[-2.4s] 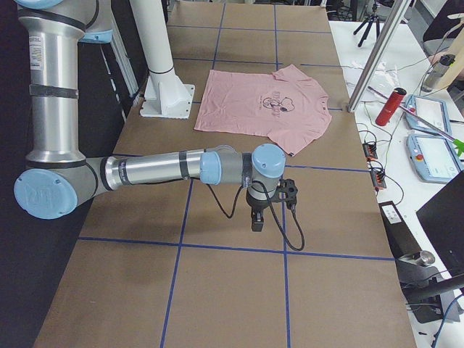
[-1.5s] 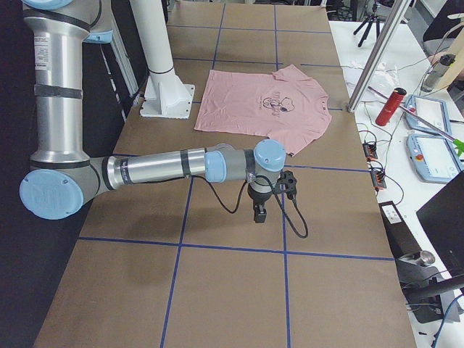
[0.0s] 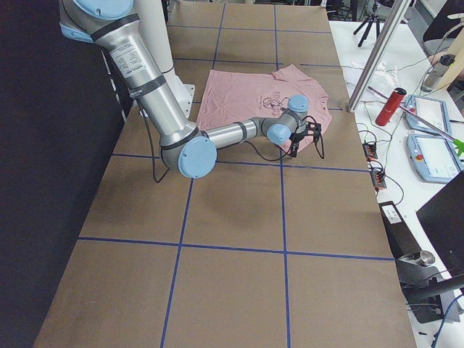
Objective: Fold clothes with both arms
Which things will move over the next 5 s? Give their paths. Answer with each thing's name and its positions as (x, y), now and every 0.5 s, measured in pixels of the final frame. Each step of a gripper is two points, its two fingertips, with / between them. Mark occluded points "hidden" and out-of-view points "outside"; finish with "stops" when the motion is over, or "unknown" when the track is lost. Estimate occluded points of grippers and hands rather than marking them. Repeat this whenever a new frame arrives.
robot's left gripper: outside outside outside outside outside outside (271, 3)/(268, 5) (279, 26)/(279, 29) (289, 49)/(288, 54) (293, 61)/(292, 67) (293, 64)/(293, 68)
robot's right gripper: (296, 146)/(294, 157) (295, 150)/(293, 158) (294, 154)/(294, 155) (296, 138)/(296, 139) (295, 125)/(295, 125) (299, 121)/(297, 127) (302, 112)/(298, 126) (298, 123)/(294, 139) (289, 126)/(285, 144) stops

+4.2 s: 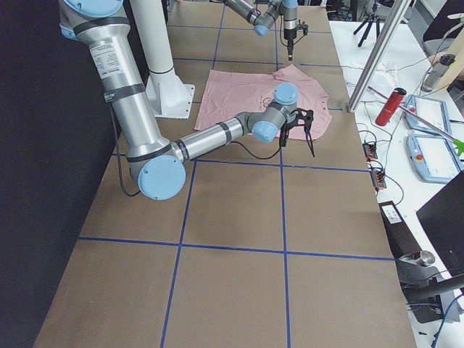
robot's left gripper: (291, 55)/(291, 61) (293, 63)/(293, 68) (294, 66)/(294, 68) (296, 68)/(296, 68) (296, 81)/(296, 81) (300, 84)/(300, 84) (299, 80)/(300, 83) (294, 76)/(296, 79) (286, 72)/(286, 74) stops
robot's right gripper: (288, 126)/(284, 144) (288, 126)/(284, 143) (288, 125)/(285, 143) (288, 125)/(285, 143) (288, 126)/(285, 144) (288, 126)/(285, 144) (288, 124)/(285, 142) (287, 123)/(284, 140) (264, 126)/(259, 143) (237, 123)/(229, 138) (223, 114)/(216, 129)

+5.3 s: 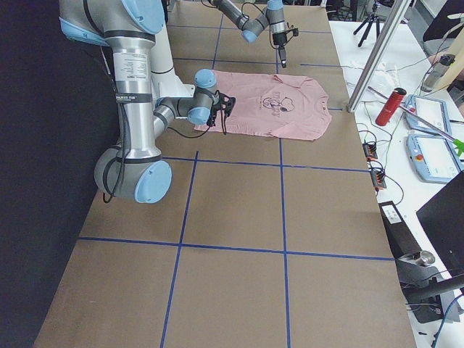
robot's left gripper: (284, 67)/(285, 68) (284, 64)/(284, 65) (284, 63)/(284, 64) (283, 62)/(284, 63) (282, 61)/(283, 63) (282, 61)/(283, 62) (281, 60)/(282, 61) (250, 60)/(253, 61) (221, 67)/(225, 71) (212, 68)/(215, 72) (211, 69)/(213, 73)
robot's right gripper: (221, 110)/(215, 125) (222, 110)/(215, 125) (217, 113)/(207, 126) (206, 117)/(194, 128) (201, 121)/(191, 131) (198, 125)/(195, 128) (199, 126)/(199, 126) (200, 121)/(199, 121) stops

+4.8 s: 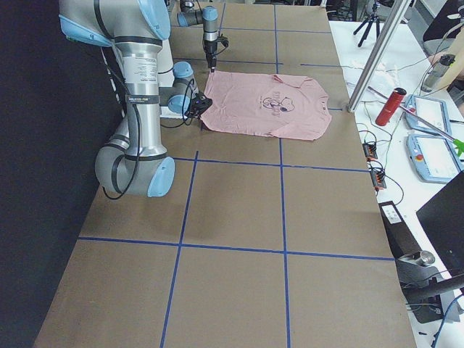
pink T-shirt: (264, 105) (264, 105) (264, 105) (263, 105) (260, 105) (258, 104) (259, 104) (269, 105) (273, 106) stops
robot's left gripper: (211, 69)/(213, 73) (211, 69)/(213, 73) (211, 70)/(213, 73) (212, 72)/(212, 72) (208, 67)/(209, 67) (194, 54)/(194, 54) (220, 57)/(220, 57) (258, 61)/(258, 61) (277, 60)/(277, 60) (285, 66)/(285, 66) (286, 68)/(287, 68)
robot's right gripper: (200, 118)/(200, 118) (200, 119)/(200, 119) (200, 119)/(200, 119) (200, 119)/(200, 119) (198, 121)/(198, 121) (191, 116)/(191, 116) (228, 109)/(228, 109) (269, 114)/(269, 114) (297, 117)/(297, 117) (305, 124)/(305, 124) (306, 128)/(306, 128)

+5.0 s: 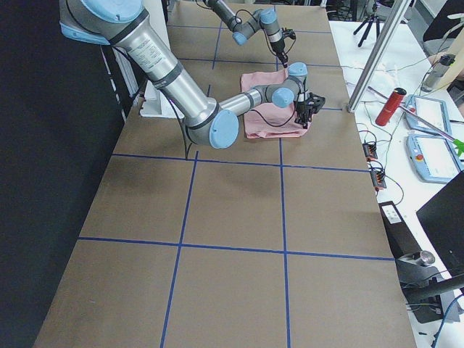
pink T-shirt: (276, 104) (276, 105) (276, 105) (276, 105) (276, 105) (276, 105) (274, 106) (270, 108) (263, 111) (235, 118) (226, 120)
robot's left gripper: (286, 68)/(287, 68) (287, 67)/(288, 68) (287, 67)/(288, 68) (287, 67)/(288, 68) (287, 67)/(288, 68) (287, 67)/(288, 68) (287, 67)/(288, 68) (287, 67)/(288, 68) (287, 66)/(288, 68) (282, 66)/(283, 67) (261, 69)/(263, 70)
robot's right gripper: (306, 128)/(306, 128) (308, 127)/(306, 130) (307, 119)/(302, 127) (278, 121)/(271, 130) (259, 126)/(251, 136) (254, 129)/(247, 138) (252, 134)/(248, 138) (250, 134)/(250, 134) (227, 132)/(226, 132) (186, 121)/(186, 121) (184, 114)/(179, 120)

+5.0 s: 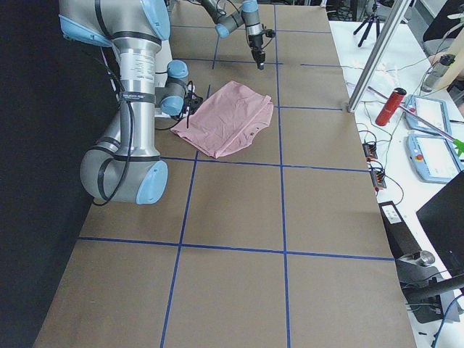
pink T-shirt: (225, 120) (225, 120) (225, 120) (225, 120) (226, 119) (232, 116) (246, 110) (261, 105) (266, 104) stops
robot's left gripper: (259, 69)/(261, 70) (233, 79)/(237, 81) (228, 82)/(232, 85) (228, 82)/(231, 85) (232, 83)/(232, 83) (241, 78)/(241, 78) (273, 74)/(273, 74) (298, 79)/(299, 79) (304, 75)/(306, 76) (294, 68)/(296, 69) (292, 66)/(295, 67)
robot's right gripper: (186, 113)/(181, 120) (217, 108)/(206, 121) (227, 109)/(216, 123) (229, 110)/(218, 123) (229, 112)/(218, 125) (229, 111)/(218, 125) (230, 109)/(219, 123) (232, 108)/(221, 121) (234, 105)/(223, 118) (236, 104)/(225, 117) (231, 108)/(221, 118)

